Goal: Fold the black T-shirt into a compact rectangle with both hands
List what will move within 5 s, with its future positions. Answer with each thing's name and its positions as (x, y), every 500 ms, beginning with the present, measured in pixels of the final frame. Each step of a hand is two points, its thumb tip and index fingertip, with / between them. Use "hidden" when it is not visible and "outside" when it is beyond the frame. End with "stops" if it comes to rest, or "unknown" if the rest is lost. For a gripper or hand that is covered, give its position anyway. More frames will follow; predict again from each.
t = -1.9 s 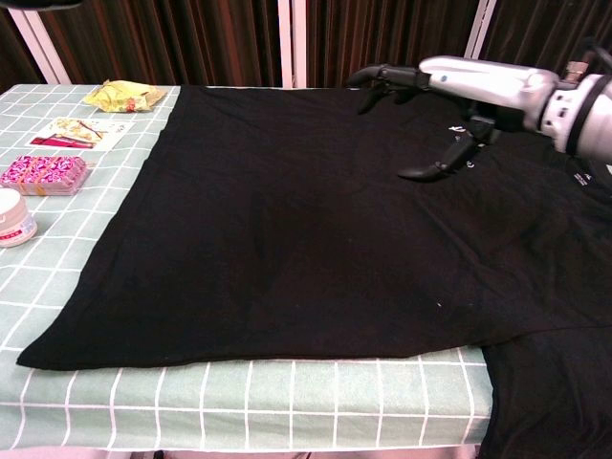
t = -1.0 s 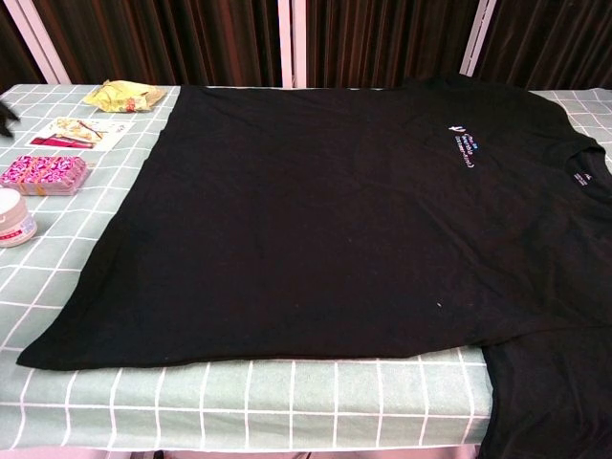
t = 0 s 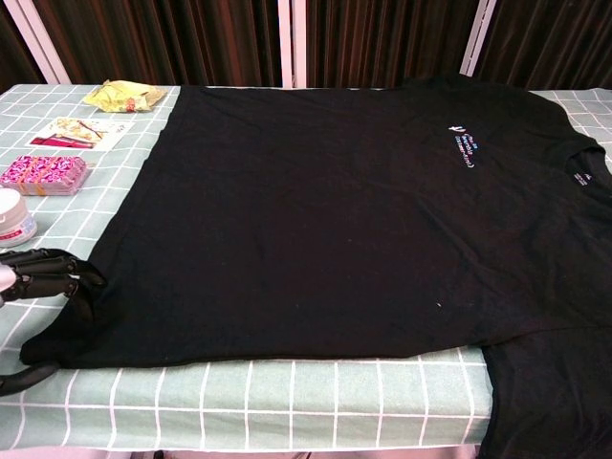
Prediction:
black T-shirt: (365, 239) (366, 239) (367, 238) (367, 238) (367, 238) (369, 233) (370, 225) (355, 242) (332, 238) (335, 215) (347, 198)
left robot hand: (58, 364)/(90, 328) (72, 348)/(86, 331) (82, 325)/(89, 316) (83, 311)/(89, 303) (81, 302)/(87, 294) (71, 292)/(76, 283) outside outside (29, 109)/(35, 99) (60, 104)/(75, 94) (96, 102)/(117, 91)

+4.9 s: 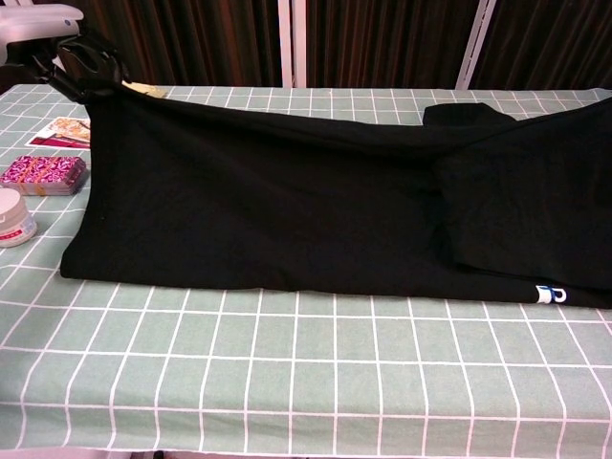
black T-shirt: (346, 199) (349, 193) (353, 188) (357, 197) (358, 199) stops
left robot hand: (93, 100)/(114, 90) (109, 107)/(129, 95) (120, 107)/(140, 96) (131, 124)/(151, 112) (116, 123)/(132, 85) (80, 163)/(98, 114) (63, 244)/(89, 200) (104, 269)/(126, 219) (122, 251)/(127, 235) (119, 243)/(123, 228) (118, 247)/(121, 233)
right robot hand: outside outside outside (599, 134)/(580, 122) (590, 132)/(575, 75) (583, 131)/(571, 40) outside outside outside outside outside

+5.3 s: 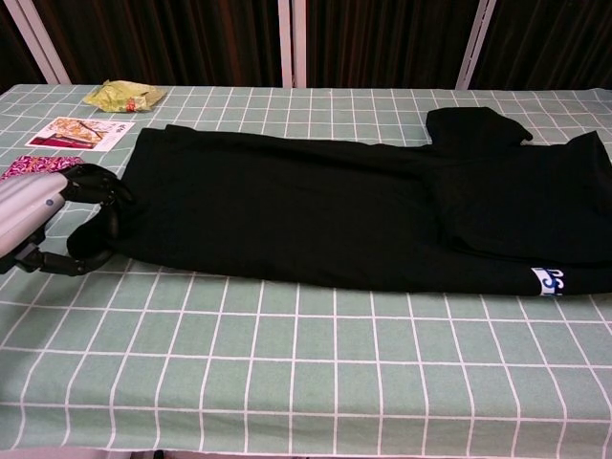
black T-shirt: (362, 208) (347, 245) (338, 269) (338, 269) (338, 269) (338, 269) (338, 269) (340, 266) (345, 261) (343, 263) (334, 273)
left robot hand: (112, 251)/(115, 237) (59, 320)/(57, 302) (26, 258)/(47, 169) (43, 229)/(65, 153) (35, 234)/(55, 164) (42, 245)/(61, 178) (42, 239)/(59, 173) (33, 240)/(50, 176) (34, 243)/(51, 178) (46, 245)/(65, 180) (60, 250)/(81, 184)
right robot hand: outside outside outside (553, 109)/(529, 91) (519, 128)/(500, 111) (556, 160)/(534, 132) (537, 167)/(521, 145) (524, 141)/(513, 128) (523, 104)/(511, 93) (555, 139)/(539, 119) (586, 238)/(568, 199)

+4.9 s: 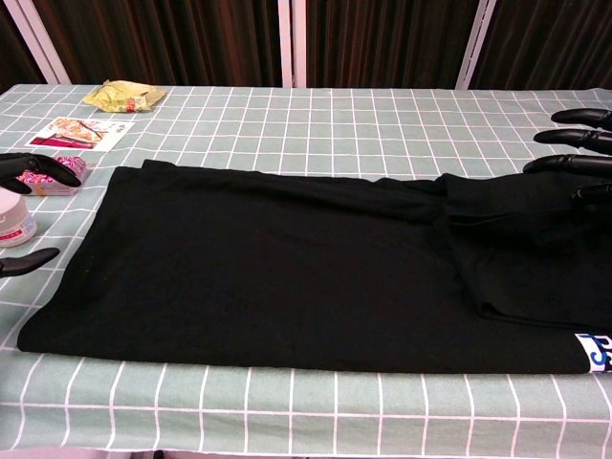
black T-shirt: (334, 273) (334, 273) (334, 273) (334, 273) (334, 273) (334, 272) (333, 272) (314, 269) (278, 254) (295, 245) (363, 247)
left robot hand: (60, 251)/(81, 185) (56, 248)/(78, 183) (32, 233)/(72, 178) (57, 245)/(104, 187) (83, 251)/(133, 192) (100, 249)/(148, 202) (100, 240)/(138, 218) (70, 212)/(106, 188) (10, 140)/(23, 128) (133, 108)/(173, 99) (354, 122)/(392, 106)
right robot hand: (583, 234)/(572, 201) (603, 266)/(540, 191) outside outside outside outside outside outside outside outside outside

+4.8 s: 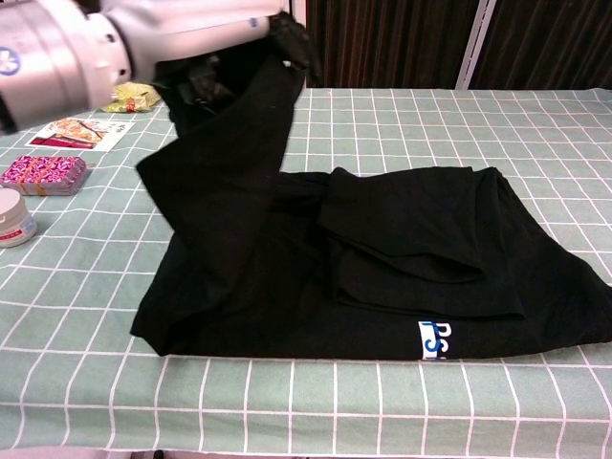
black T-shirt: (338, 245) (392, 251) (419, 255) (411, 265) (411, 265) (411, 265) (412, 265) (413, 265) (413, 265) (413, 265) (432, 258)
left robot hand: (253, 103)/(296, 86) (469, 143)/(502, 129) (545, 153)/(572, 140) (573, 219)/(579, 146) (324, 203)/(351, 119) (119, 194)/(161, 100) (99, 211)/(138, 115) (115, 208)/(154, 113) (89, 211)/(121, 118) (64, 218)/(95, 126) (75, 223)/(108, 131)
right robot hand: outside outside outside outside outside (543, 229)/(477, 199) (560, 280)/(484, 238) outside (519, 142)/(484, 110) (465, 155)/(429, 134) (526, 196)/(500, 189)

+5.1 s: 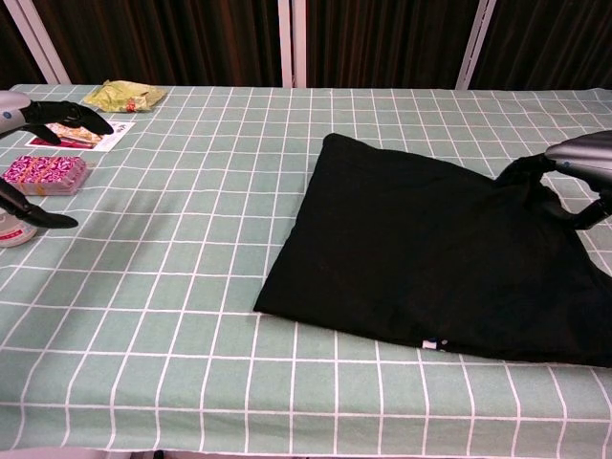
black T-shirt: (437, 256) (442, 251) (444, 250) (441, 250) (459, 239) (463, 228) (414, 242) (406, 237) stops
left robot hand: (78, 224)/(113, 132) (74, 226)/(109, 133) (76, 226)/(111, 133) (73, 225)/(108, 132) (67, 220)/(103, 127) (62, 217)/(97, 124) (51, 220)/(85, 128) (38, 228)/(74, 137) (27, 223)/(61, 129) (13, 211)/(46, 115) (11, 212)/(44, 115)
right robot hand: (545, 206)/(521, 201) (596, 208)/(548, 159) (610, 266)/(566, 201) (583, 271)/(544, 225) outside (566, 135)/(545, 122) (406, 167)/(378, 159) (347, 206)/(326, 205) (381, 206)/(277, 141) (452, 171)/(368, 114) (432, 245)/(356, 203)

